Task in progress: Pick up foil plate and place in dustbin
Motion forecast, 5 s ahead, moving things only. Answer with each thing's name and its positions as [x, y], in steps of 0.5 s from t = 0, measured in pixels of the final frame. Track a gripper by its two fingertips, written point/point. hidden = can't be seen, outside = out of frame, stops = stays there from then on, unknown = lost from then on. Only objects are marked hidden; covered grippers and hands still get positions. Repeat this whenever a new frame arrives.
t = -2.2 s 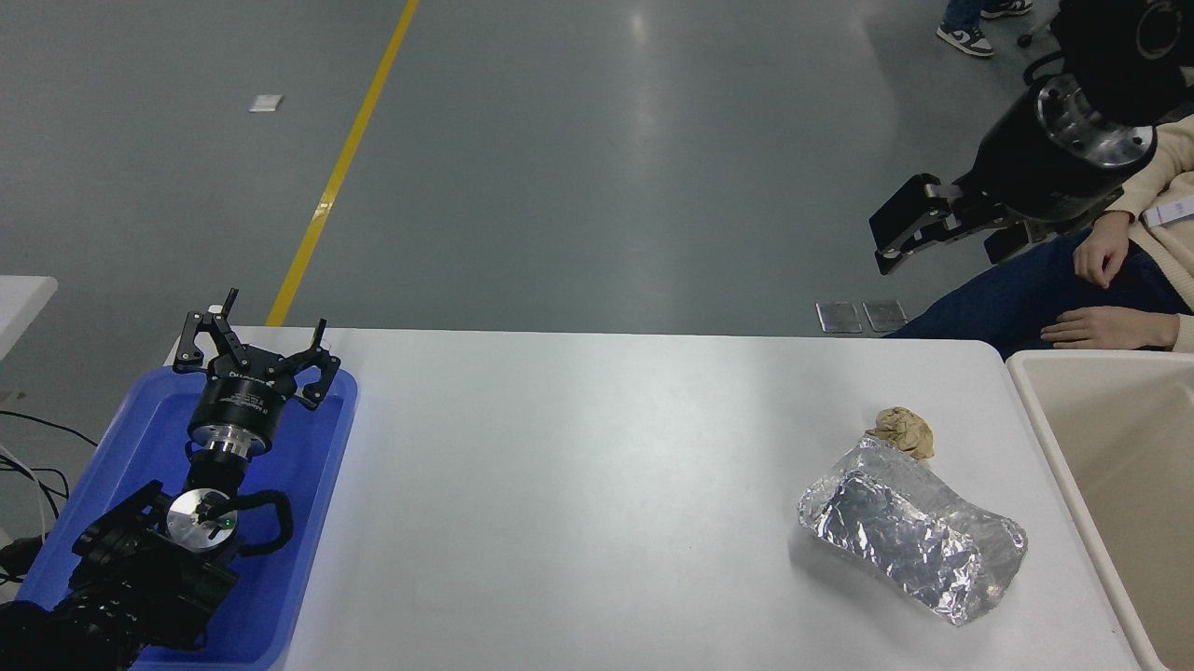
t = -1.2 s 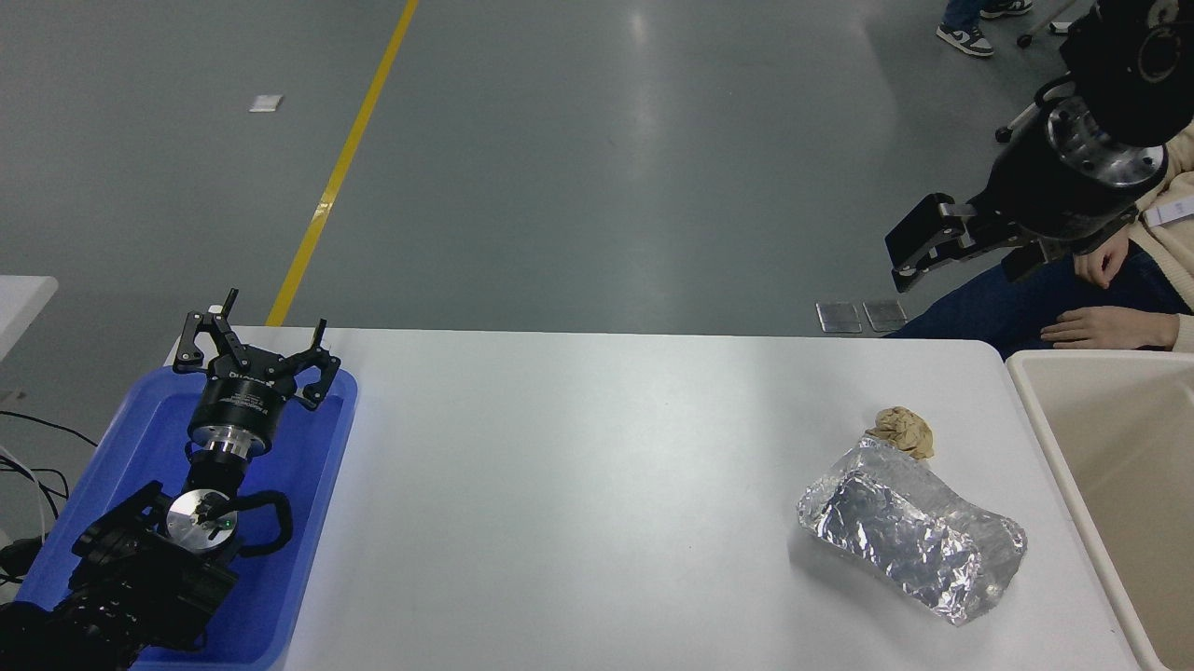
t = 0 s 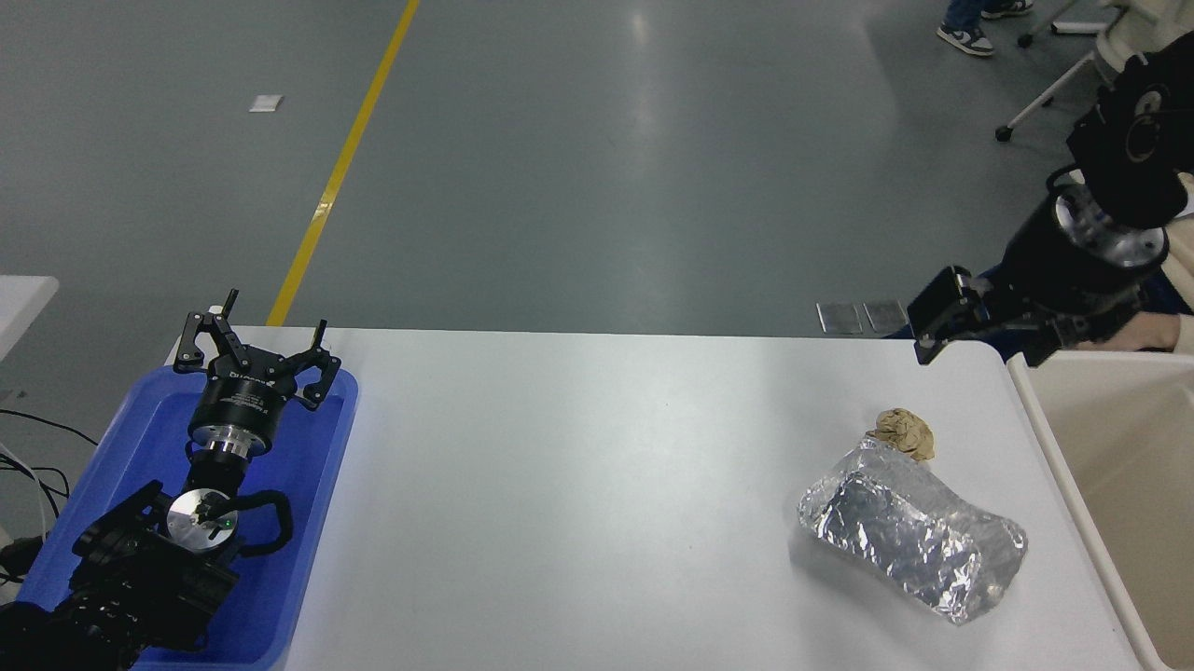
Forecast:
crumpled foil plate: [910, 529] [910, 529] [910, 529] [910, 529] [911, 522] [910, 522] [921, 543] [924, 443] [940, 327] [1005, 284] [1125, 353]
crumpled brown paper ball: [901, 434] [901, 434] [901, 434] [901, 434] [909, 420] [924, 409] [932, 413] hidden hidden [933, 414] [933, 414]
robot's right gripper: [925, 340]/[1026, 341] [945, 450]/[1037, 450] [942, 476]/[1008, 453] [952, 510]/[1006, 480] [964, 508]/[964, 508] [962, 517]/[962, 517] [974, 539]/[974, 539] [991, 487]/[991, 487] [1008, 339]/[1008, 339] [1056, 285]/[1056, 285] outside

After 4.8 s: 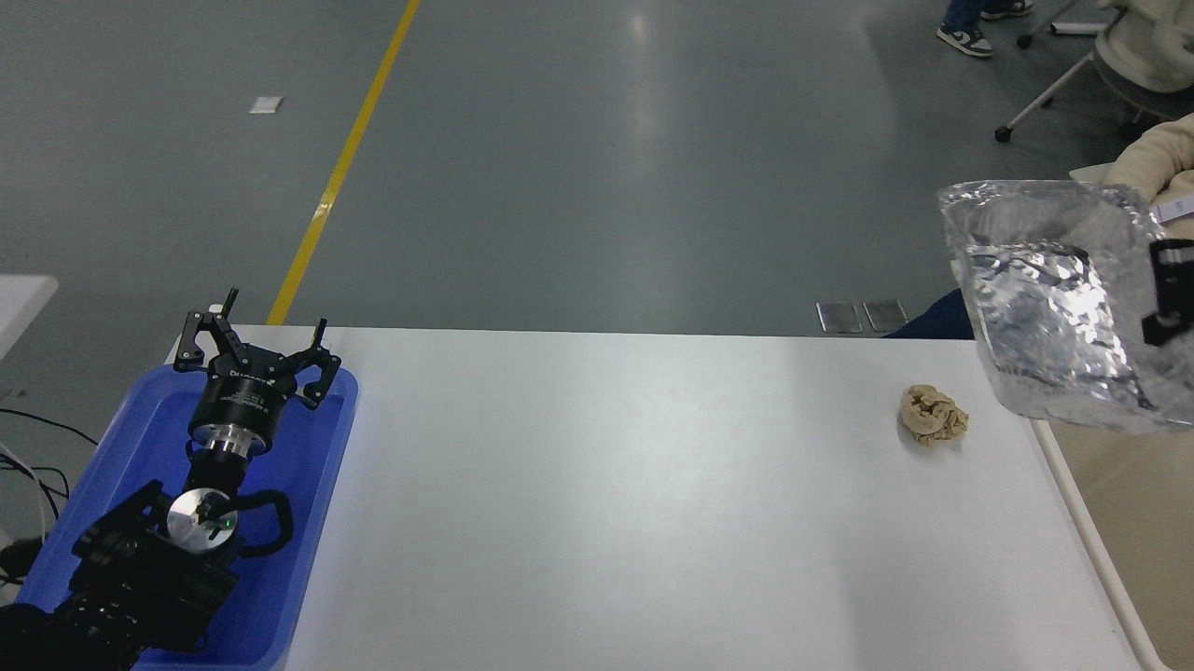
crumpled foil plate: [1071, 308] [1166, 399] [1185, 436] [1185, 455] [1177, 481] [1158, 519] hidden hidden hidden hidden hidden
robot's right gripper: [1153, 328]/[1153, 328] outside outside outside outside outside outside outside [1154, 477]/outside [1059, 451]/[1160, 483] [967, 318]/[1069, 325]

